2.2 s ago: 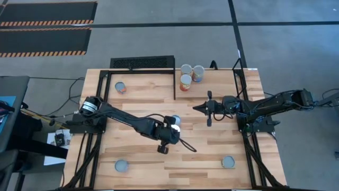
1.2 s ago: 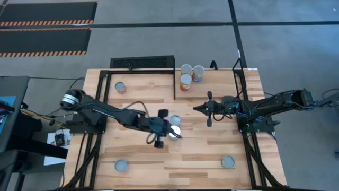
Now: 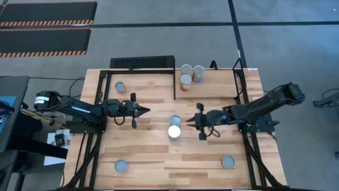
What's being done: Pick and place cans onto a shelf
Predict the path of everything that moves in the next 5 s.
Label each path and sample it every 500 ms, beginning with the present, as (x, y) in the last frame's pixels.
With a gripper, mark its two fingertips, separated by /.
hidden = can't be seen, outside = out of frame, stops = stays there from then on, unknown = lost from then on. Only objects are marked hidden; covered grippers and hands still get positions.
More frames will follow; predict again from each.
tall can with purple label: (174, 133) (174, 133) (176, 132) (186, 123) (196, 115) (202, 107) hidden hidden hidden hidden (199, 83)
robot's right gripper: (186, 126)/(186, 122) (181, 138)/(179, 132) (179, 137)/(177, 133) (179, 136)/(179, 136) (194, 132)/(194, 132) (199, 108)/(199, 108) (198, 97)/(198, 97) (198, 89)/(198, 89) (197, 85)/(197, 85) (196, 85)/(197, 82) (194, 84)/(195, 80)

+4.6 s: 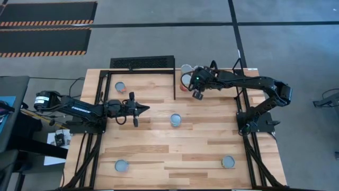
robot's right gripper: (195, 85)/(196, 82) (193, 87)/(194, 84) (187, 114)/(187, 114) (177, 128)/(177, 122) (175, 127)/(175, 122) (178, 124)/(178, 124) (206, 105)/(206, 105) (210, 78)/(210, 78) (207, 77)/(207, 77) (207, 77)/(209, 75) (210, 73)/(214, 70)

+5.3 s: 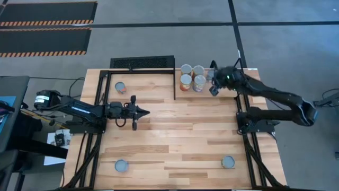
short can with pink label: (121, 166) (121, 166) (121, 166) hidden hidden (121, 166) (121, 166) (121, 166) (121, 166) (119, 165) (127, 148)
robot's left gripper: (150, 113)/(150, 113) (152, 122)/(152, 122) (146, 137)/(146, 137) (133, 158)/(133, 158) (121, 166)/(122, 171) (117, 167)/(117, 172) (117, 163)/(117, 165) (122, 164)/(122, 164) (121, 156)/(120, 162) (119, 160)/(118, 161) (123, 144)/(123, 144)
robot's right gripper: (211, 78)/(212, 78) (200, 95)/(200, 95) (199, 101)/(199, 101) (196, 115)/(196, 114) (192, 119)/(192, 119) stops

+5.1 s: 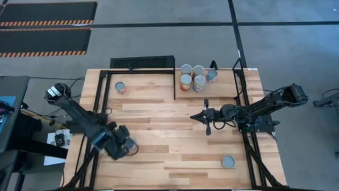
short can with pink label: (129, 144) (143, 132) (158, 121) (171, 112) (179, 114) (181, 113) (181, 113) (181, 113) (181, 113) (181, 113) hidden
robot's left gripper: (126, 140)/(126, 140) (150, 117)/(150, 117) (160, 112)/(160, 113) (167, 108)/(167, 108) (176, 110)/(176, 110) (178, 109)/(178, 110) (180, 112)/(180, 112) (164, 111)/(164, 111) (158, 108)/(158, 108) stops
robot's right gripper: (190, 117)/(190, 117) (190, 117)/(190, 117) (190, 117)/(190, 117) (190, 117)/(190, 117) (190, 117)/(190, 117) (190, 117)/(190, 117) (190, 117)/(190, 117) (186, 115)/(186, 115) (180, 113)/(181, 112) (179, 119)/(180, 114) (174, 114)/(175, 112)

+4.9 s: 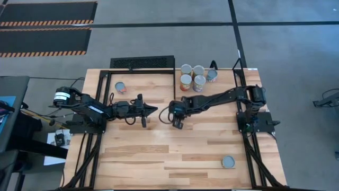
robot's right gripper: (175, 115)/(176, 114) (176, 115)/(177, 108) (177, 114)/(177, 109) (177, 119)/(175, 112) (177, 117)/(177, 115) (182, 121)/(182, 121) (207, 105)/(207, 105) (208, 89)/(208, 89) (208, 88)/(208, 88) (207, 87)/(209, 85) (210, 87)/(212, 84)

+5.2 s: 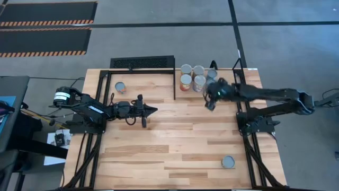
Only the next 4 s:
short can with orange label: (120, 88) (120, 88) hidden hidden hidden hidden (144, 105) (161, 120) hidden
robot's left gripper: (158, 109)/(158, 109) (153, 103)/(153, 103) (128, 94)/(129, 95) (123, 87)/(127, 90) (122, 86)/(125, 89) (126, 89)/(126, 89) (141, 105)/(142, 105) (159, 122)/(159, 122) (173, 124)/(173, 124)
robot's right gripper: (206, 93)/(206, 92) (193, 112)/(193, 111) (193, 113)/(193, 112) (193, 111)/(193, 110) (193, 109)/(193, 108) (193, 108)/(193, 107) (193, 108)/(193, 108) (193, 112)/(193, 111) (193, 112)/(193, 112)

